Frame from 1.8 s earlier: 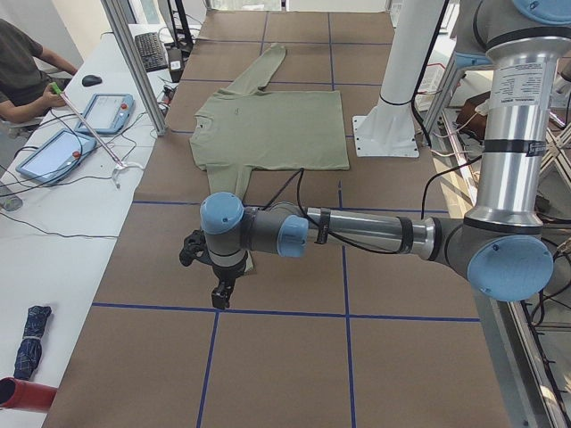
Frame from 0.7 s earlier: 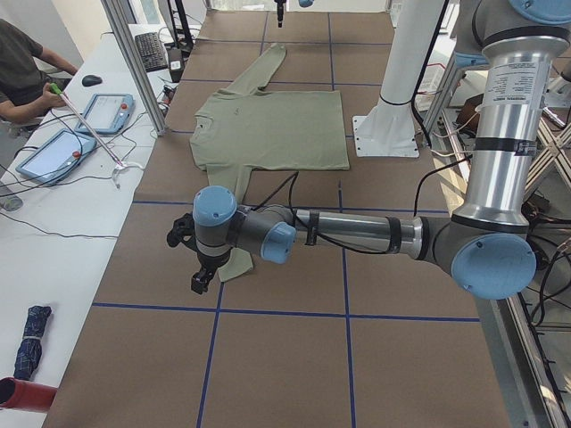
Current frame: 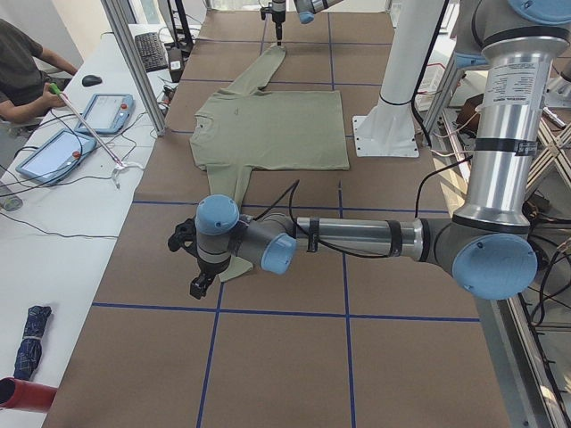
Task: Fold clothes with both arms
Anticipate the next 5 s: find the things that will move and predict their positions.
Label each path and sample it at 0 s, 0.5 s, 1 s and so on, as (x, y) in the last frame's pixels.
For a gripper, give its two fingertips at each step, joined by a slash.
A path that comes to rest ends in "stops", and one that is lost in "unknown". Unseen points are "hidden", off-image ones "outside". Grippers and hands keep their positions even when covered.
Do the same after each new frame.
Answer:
robot's right gripper: (279, 45)/(278, 38) (277, 47)/(277, 40) (277, 48)/(277, 43) (277, 46)/(277, 46) (277, 48)/(277, 43) (279, 49)/(277, 41) (280, 50)/(279, 43) (279, 50)/(279, 47) (277, 48)/(277, 48) (265, 47)/(264, 46) (243, 57)/(243, 57)

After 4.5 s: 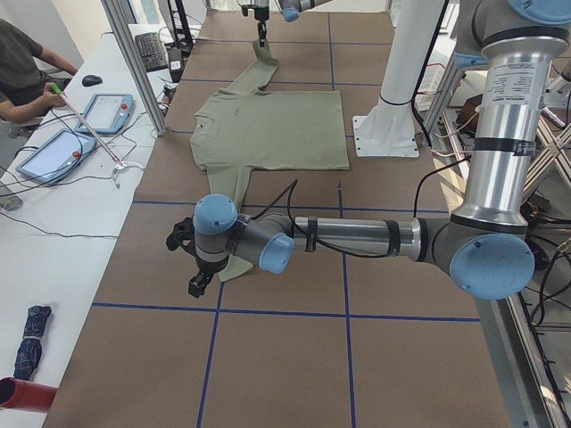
robot's left gripper: (201, 292)/(220, 266) (202, 291)/(222, 266) (202, 291)/(221, 266) (202, 293)/(221, 267) (202, 293)/(222, 268) (203, 295)/(222, 269) (202, 295)/(221, 269) (203, 297)/(222, 271) (207, 288)/(221, 261) (232, 276)/(238, 251) (246, 274)/(246, 250)
robot's right gripper: (263, 47)/(263, 46) (242, 58)/(242, 58) (240, 82)/(240, 81) (255, 113)/(255, 112) (265, 122)/(264, 121) (264, 129)/(263, 129) (272, 144)/(270, 140) (276, 146)/(270, 135) (267, 115)/(265, 104) (268, 77)/(270, 67) (271, 60)/(272, 49)

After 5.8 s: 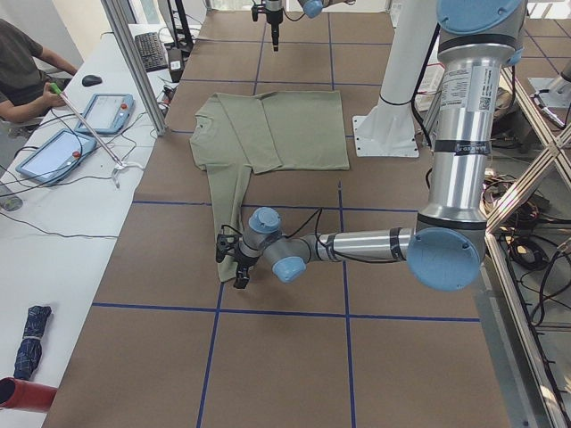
robot's left gripper: (236, 285)/(236, 262) (236, 286)/(237, 263) (236, 284)/(237, 263) (236, 281)/(236, 268) (236, 279)/(236, 269) (236, 268)/(236, 268) (242, 265)/(242, 265) (243, 275)/(244, 260) (244, 283)/(244, 260) stops

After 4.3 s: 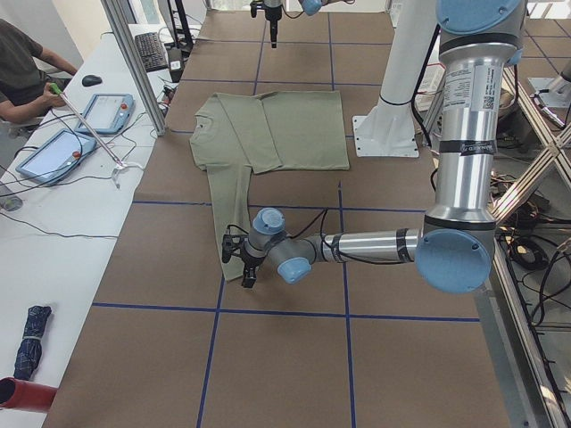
olive green long-sleeve shirt: (263, 144) (263, 144) (263, 144) (263, 144) (263, 144) (264, 141) (265, 139) (268, 133) stops
robot's left gripper: (244, 284)/(244, 261) (244, 284)/(244, 263) (244, 284)/(245, 265) (244, 277)/(244, 269) (242, 264)/(242, 263) (232, 224)/(232, 224) (212, 162)/(213, 162) (219, 98)/(219, 98) (255, 78)/(255, 77) (274, 82)/(274, 81) (281, 87)/(280, 85)
robot's right gripper: (274, 48)/(274, 38) (274, 48)/(274, 37) (274, 47)/(274, 37) (274, 47)/(274, 37) (274, 47)/(274, 37) (275, 45)/(275, 35) (284, 41)/(284, 31) stops

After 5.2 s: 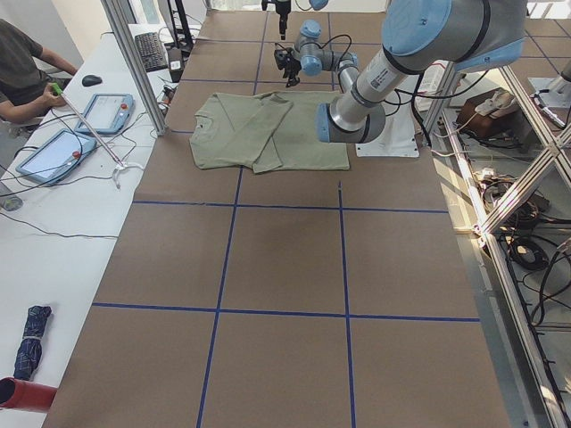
robot's left gripper: (287, 88)/(285, 80) (288, 95)/(285, 79) (280, 109)/(280, 93) (273, 133)/(276, 117) (276, 149)/(282, 132) stops
robot's right gripper: (283, 40)/(285, 29) (281, 40)/(283, 30) (283, 47)/(285, 38) (301, 70)/(304, 60) (325, 89)/(326, 79) (327, 96)/(329, 85) (328, 97)/(330, 87) (332, 98)/(334, 88) (333, 98)/(334, 90) (333, 97)/(335, 91) (334, 95)/(334, 95)

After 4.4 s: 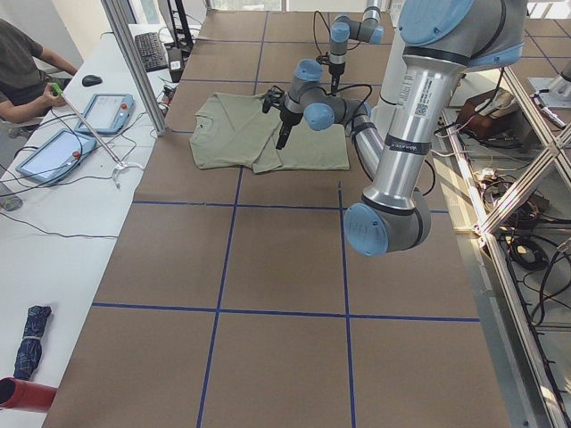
robot's left gripper: (278, 149)/(284, 132) (278, 149)/(284, 132) (284, 154)/(286, 137) (326, 158)/(323, 142) (343, 165)/(339, 149) (345, 168)/(341, 154) (346, 172)/(342, 159) (346, 172)/(343, 162) (346, 167)/(345, 166) (346, 160)/(345, 160) (350, 154)/(350, 154)
robot's right gripper: (333, 98)/(335, 90) (334, 95)/(334, 94) (334, 94)/(334, 94) (333, 91)/(333, 91) (330, 90)/(330, 89) (330, 89)/(330, 89) (329, 89)/(330, 88) (329, 89)/(330, 88) (329, 88)/(329, 88) (328, 85)/(328, 85) (333, 75)/(333, 75)

